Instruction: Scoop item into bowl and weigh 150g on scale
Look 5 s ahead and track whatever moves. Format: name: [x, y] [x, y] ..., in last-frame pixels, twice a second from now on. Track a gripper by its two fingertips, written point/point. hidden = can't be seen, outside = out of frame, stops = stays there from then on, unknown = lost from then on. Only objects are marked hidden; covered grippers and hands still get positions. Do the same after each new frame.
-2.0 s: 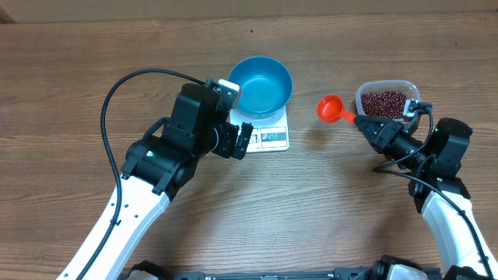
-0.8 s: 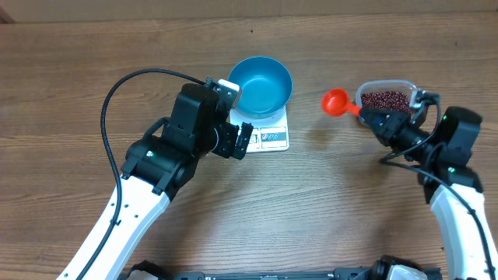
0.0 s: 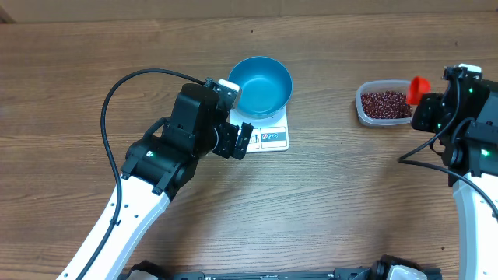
orange measuring scoop: [419, 91] [416, 100] [410, 101] [400, 105] [393, 107] [391, 107] [388, 106] [387, 106] [387, 104] [389, 101] [388, 97]
robot's right gripper: [426, 99]/[427, 99] [421, 104]/[422, 104] [412, 108]/[412, 108] [399, 113]/[400, 113] [392, 115]/[392, 115] [393, 117]/[394, 117] [393, 118]/[393, 118] [390, 121]/[391, 121] [390, 120]/[390, 120] [401, 121]/[401, 121] [402, 115]/[402, 115]

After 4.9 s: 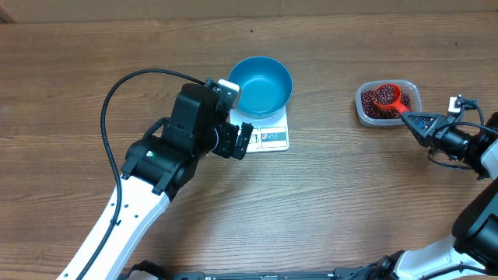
orange measuring scoop: [390, 98] [379, 95] [362, 92] [324, 91] [293, 83] [282, 71] [285, 66] [282, 66] [280, 66] [284, 62] [300, 57]
robot's right gripper: [402, 116]/[402, 116] [402, 113]/[402, 113] [372, 112]/[372, 112] [339, 110]/[338, 110] [313, 96]/[313, 96] [301, 86]/[301, 86] [303, 83]/[303, 83] [301, 84]/[301, 84] [301, 83]/[301, 83] [302, 79]/[302, 79] [322, 75]/[322, 75]

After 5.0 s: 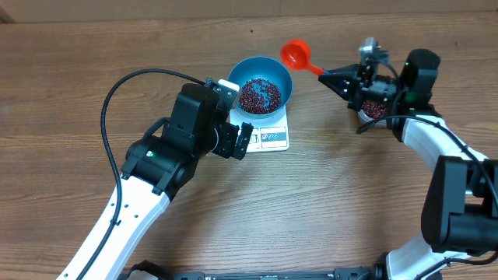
orange measuring scoop: [300, 57] [325, 52] [353, 57] [392, 93] [405, 101] [397, 106] [393, 107] [393, 107] [393, 106] [397, 103] [399, 102]
robot's right gripper: [322, 75]/[322, 75] [347, 70]/[347, 70] [365, 80]/[365, 80] [399, 111]/[399, 111] [403, 115]/[403, 115] [398, 119]/[400, 119] [399, 112]/[403, 112] [401, 106]/[404, 107] [404, 102]/[404, 102] [404, 101]/[404, 101] [409, 102]/[409, 102]

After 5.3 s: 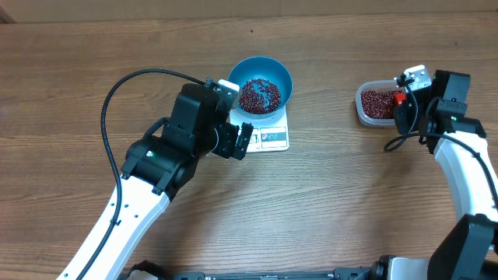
orange measuring scoop: [400, 102] [395, 104] [388, 107] [387, 107] [387, 107] [387, 107] [386, 108] [386, 108] [385, 107] [388, 107] [396, 103]
robot's right gripper: [405, 108]/[405, 108] [393, 112]/[393, 112] [391, 111]/[391, 111] [390, 114]/[390, 114] [398, 119]/[398, 119] [397, 119]/[397, 119] [398, 122]/[398, 122] [401, 121]/[401, 121] [400, 119]/[400, 119] [405, 120]/[405, 120] [418, 119]/[418, 119]

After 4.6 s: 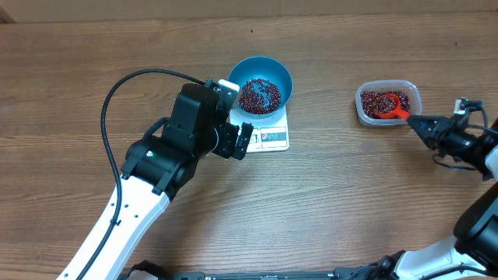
orange measuring scoop: [389, 107] [399, 102] [389, 100] [378, 98] [366, 96] [349, 96] [332, 95] [315, 94] [298, 90] [285, 84] [279, 77]
robot's right gripper: [409, 120]/[409, 120] [421, 118]/[421, 118] [422, 117]/[422, 117] [417, 116]/[417, 116] [383, 112]/[383, 112] [352, 113]/[352, 113] [347, 110]/[347, 110] [342, 102]/[342, 102] [324, 96]/[324, 96] [309, 87]/[309, 87] [301, 85]/[301, 85]

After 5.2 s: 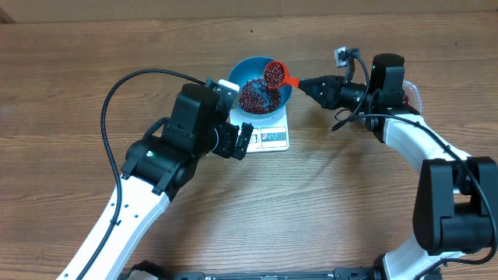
orange measuring scoop: [279, 76] [282, 75] [283, 74] [284, 74] [285, 74] [285, 73] [281, 75] [277, 76] [277, 70] [277, 59] [278, 48]
robot's right gripper: [302, 84]/[302, 84] [303, 83]/[303, 83] [304, 83]/[304, 83] [305, 83]/[305, 83] [306, 83]/[306, 83] [306, 82]/[306, 82] [303, 84]/[303, 84] [301, 87]/[301, 87] [301, 87]/[301, 87] [299, 85]/[299, 85] [300, 73]/[300, 73]

